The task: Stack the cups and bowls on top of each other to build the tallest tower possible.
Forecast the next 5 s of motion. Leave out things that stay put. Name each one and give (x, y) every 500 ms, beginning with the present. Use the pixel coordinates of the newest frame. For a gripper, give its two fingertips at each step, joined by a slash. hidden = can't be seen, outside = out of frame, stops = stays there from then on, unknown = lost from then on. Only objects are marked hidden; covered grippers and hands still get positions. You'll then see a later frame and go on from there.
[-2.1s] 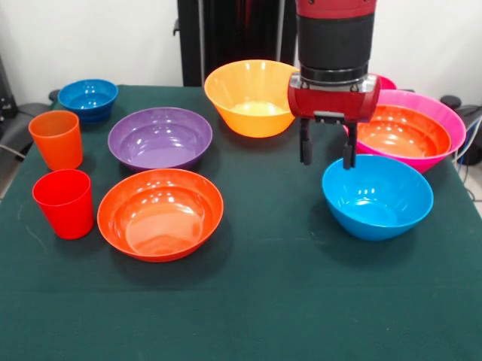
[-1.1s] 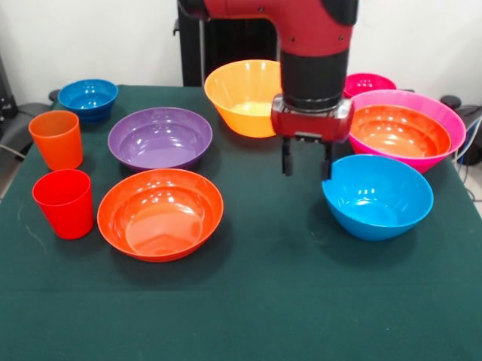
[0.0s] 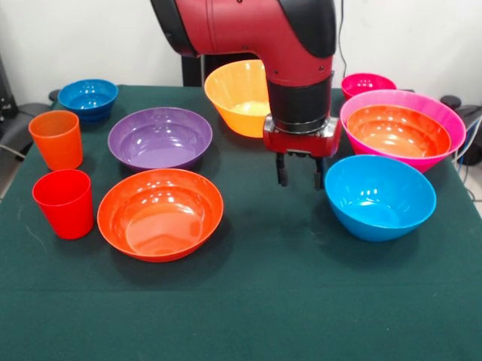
large blue bowl: (380, 198) (383, 199) (383, 199) (383, 199) (383, 199) (384, 198) (404, 205) (410, 211) (413, 193) (418, 155) (419, 111)
gripper: (317, 190)/(291, 186) (328, 162)/(299, 159) (329, 159)/(299, 156) (335, 180)/(307, 178) (354, 194)/(327, 193) (363, 203)/(343, 202) (361, 218)/(361, 218) (364, 215)/(364, 215) (363, 200)/(363, 200) (365, 163)/(365, 163) (366, 115)/(366, 115)

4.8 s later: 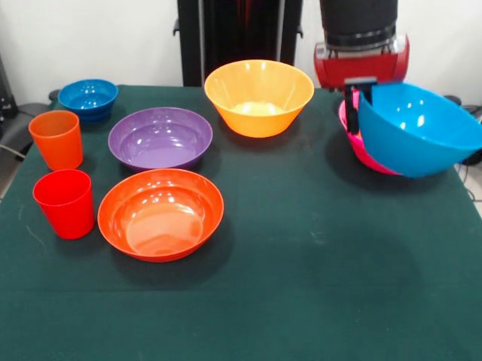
large blue bowl: (419, 130) (418, 83) (422, 53) (431, 30) (445, 37) (442, 80) (429, 122) (416, 133) (414, 139) (413, 148) (409, 142)
gripper: (365, 134)/(365, 134) (366, 89)/(366, 89) (372, 53)/(372, 53) (379, 31)/(379, 31) (395, 39)/(395, 39) (394, 87)/(394, 87) (376, 127)/(376, 127) (368, 132)/(368, 132) (367, 139)/(367, 139) (365, 152)/(365, 152) (360, 147)/(360, 147)

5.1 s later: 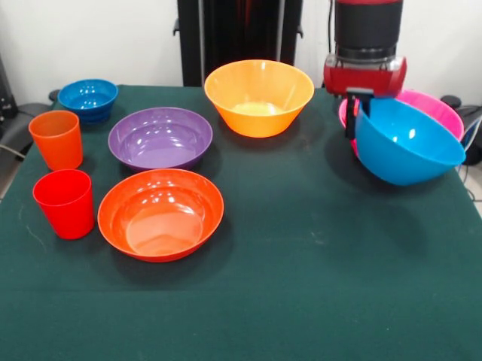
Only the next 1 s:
large blue bowl: (408, 141) (409, 97) (401, 56)
gripper: (360, 148)/(360, 148) (360, 108)/(360, 108) (353, 62)/(353, 62)

